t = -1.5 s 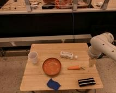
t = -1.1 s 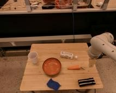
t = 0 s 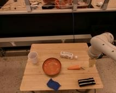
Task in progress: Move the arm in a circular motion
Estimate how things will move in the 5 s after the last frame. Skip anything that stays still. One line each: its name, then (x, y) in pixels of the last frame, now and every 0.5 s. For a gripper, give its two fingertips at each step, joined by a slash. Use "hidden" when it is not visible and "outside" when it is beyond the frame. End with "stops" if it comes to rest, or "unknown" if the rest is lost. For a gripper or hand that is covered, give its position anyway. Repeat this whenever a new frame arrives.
robot's right gripper: (89, 67)/(86, 54) (84, 69)/(81, 56) (83, 71)/(79, 57) (77, 71)/(72, 57) (71, 70)/(65, 57) (65, 68)/(59, 55) (60, 65)/(54, 53) (58, 61)/(52, 50) (59, 57)/(52, 47) (61, 54)/(55, 44) (67, 54)/(62, 44)

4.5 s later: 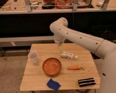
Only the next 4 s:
robot's right gripper: (61, 54)/(55, 44) (67, 54)/(62, 44) (73, 56)/(69, 46) (76, 60)/(73, 49) (78, 64)/(74, 52) (80, 68)/(75, 55) (77, 70)/(73, 57) (72, 70)/(67, 57) (69, 70)/(63, 57)

